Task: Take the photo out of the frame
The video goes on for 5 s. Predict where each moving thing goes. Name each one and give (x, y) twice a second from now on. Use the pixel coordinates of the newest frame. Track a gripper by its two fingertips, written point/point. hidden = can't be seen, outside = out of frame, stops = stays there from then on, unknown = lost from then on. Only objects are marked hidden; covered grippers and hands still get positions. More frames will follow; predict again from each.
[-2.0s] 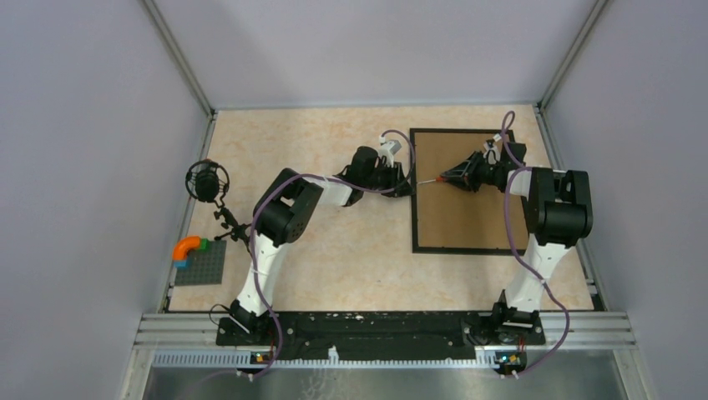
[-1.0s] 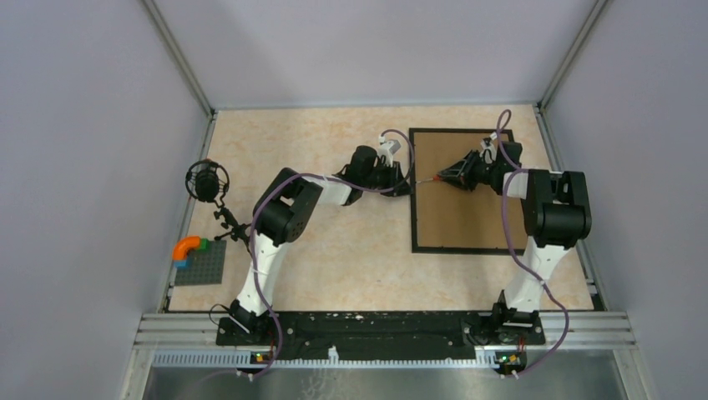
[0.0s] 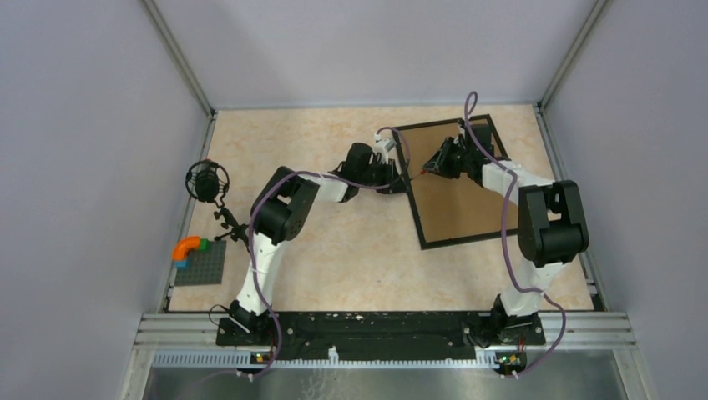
black picture frame with brown backing: (458, 180) (457, 179) (455, 183) (448, 198) (447, 220) (448, 235) stops
red and blue screwdriver: (427, 171) (420, 171) (421, 181) (416, 197) (410, 202) (408, 199) (417, 181) (420, 177) (418, 178) stops
robot's left gripper: (408, 190)/(409, 191) (408, 191)/(409, 191) (405, 191)/(411, 192) (386, 166)/(398, 167) (383, 176)/(392, 177) (382, 178)/(391, 178) (384, 170)/(390, 171) stops
robot's right gripper: (422, 168)/(425, 169) (414, 171)/(418, 171) (416, 174)/(419, 175) (414, 195)/(417, 195) (413, 226)/(415, 227) (404, 190)/(406, 191) (416, 178)/(418, 180) (420, 173)/(422, 175) (416, 173)/(418, 175) stops

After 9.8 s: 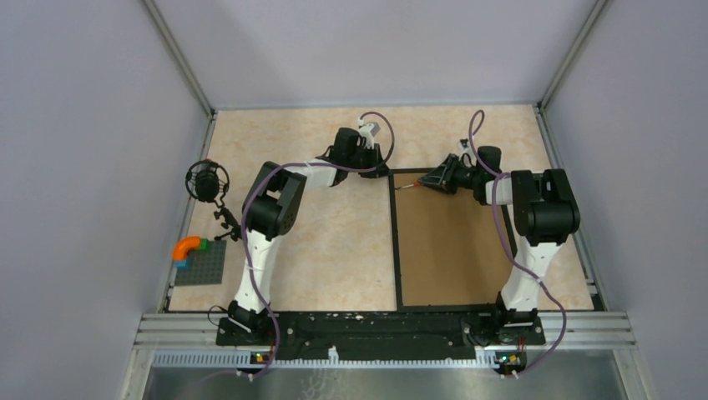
red and blue screwdriver: (421, 183) (417, 182) (413, 177) (404, 174) (399, 173) (399, 173) (401, 172) (408, 187) (411, 194) stops
robot's left gripper: (389, 175)/(391, 175) (389, 175)/(390, 175) (389, 175)/(390, 175) (389, 175)/(390, 175) (389, 175)/(389, 175) (389, 175)/(389, 175) (385, 174)/(392, 174) (367, 190)/(378, 197) (396, 184)/(401, 198) (408, 188)/(406, 198) (405, 197)/(405, 197)
robot's right gripper: (418, 180)/(420, 182) (415, 179)/(416, 181) (410, 175)/(412, 177) (400, 173)/(404, 174) (393, 175)/(397, 174) (391, 175)/(395, 174) (401, 160)/(404, 160) (470, 157)/(473, 158) (481, 172)/(484, 173) (474, 179)/(476, 181) (469, 181)/(470, 182)

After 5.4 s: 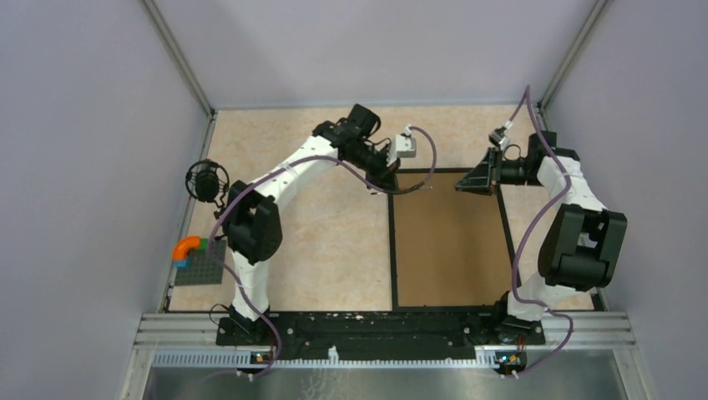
red and blue screwdriver: (403, 190) (406, 194) (410, 208) (411, 207) (413, 207) (415, 207) (416, 208) (414, 210) (412, 208) (410, 206) (401, 203)
robot's left gripper: (398, 193)/(398, 193) (402, 196)/(402, 196) (403, 208)/(403, 208) (405, 207)/(405, 207) (413, 209)/(413, 209) (414, 205)/(414, 205) (414, 207)/(414, 207) (417, 206)/(417, 206) (403, 193)/(407, 203) (403, 217)/(404, 219) (408, 219)/(408, 219)
robot's right gripper: (455, 186)/(455, 187) (444, 189)/(445, 191) (440, 193)/(440, 196) (436, 198)/(436, 200) (419, 203)/(419, 205) (417, 198)/(417, 200) (416, 201)/(416, 204) (415, 203)/(415, 205) (412, 201)/(412, 204) stops

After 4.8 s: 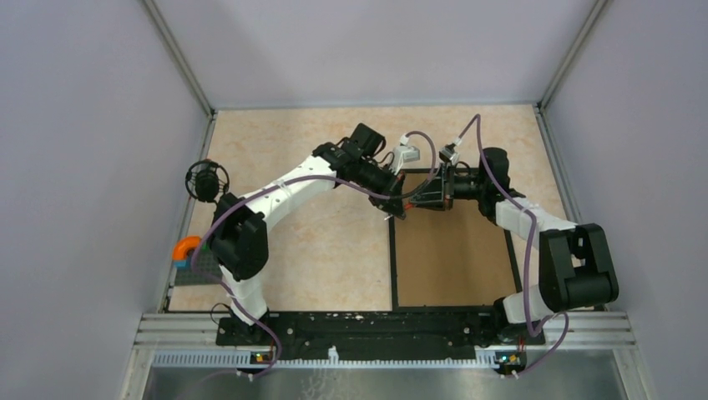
black picture frame with brown backing: (450, 238) (450, 238) (450, 238) (450, 238) (450, 238) (450, 238) (450, 238) (436, 236) (417, 224) stops
red and blue screwdriver: (408, 207) (385, 196) (344, 203) (314, 212) (309, 213) stops
robot's left gripper: (407, 217)/(407, 217) (403, 210)/(403, 210) (328, 221)/(328, 221) (305, 227)/(305, 227) (300, 217)/(317, 224) (337, 199)/(353, 214) (354, 213)/(369, 226) (363, 206)/(376, 214) (359, 179)/(371, 184) (348, 209)/(364, 217) (354, 212)/(360, 214)
robot's right gripper: (408, 200)/(408, 202) (409, 193)/(411, 198) (465, 151)/(473, 159) (485, 181)/(501, 185) (503, 206)/(518, 208) (504, 227)/(516, 227) (506, 230)/(508, 230) (491, 226)/(491, 226) (472, 216)/(473, 217) (463, 212)/(469, 213) (464, 212)/(469, 212)

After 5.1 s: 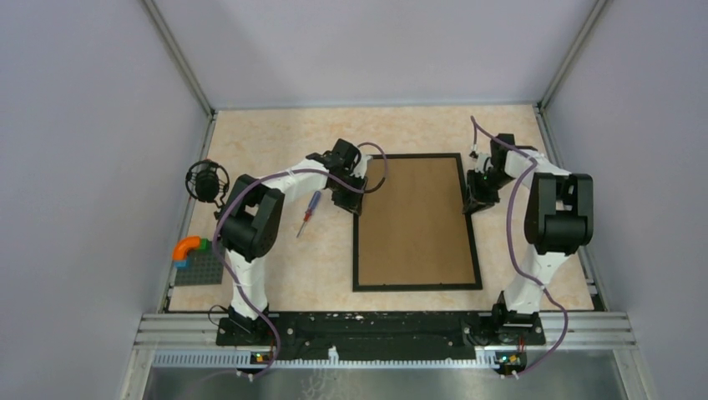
robot's left gripper: (354, 212)/(359, 214) (352, 212)/(359, 215) (344, 164)/(361, 169) (349, 174)/(364, 178) (357, 171)/(357, 171) (347, 167)/(354, 169) (342, 168)/(355, 170) (345, 187)/(358, 190) (346, 172)/(363, 182) (359, 229)/(356, 261) (373, 263)/(365, 291)
robot's right gripper: (465, 212)/(469, 213) (465, 219)/(470, 220) (459, 183)/(474, 184) (456, 189)/(468, 191) (460, 184)/(467, 185) (458, 178)/(466, 180) (465, 188)/(467, 188) (466, 186)/(466, 186) (460, 167)/(471, 168) (456, 213)/(465, 192) (442, 285)/(441, 263)

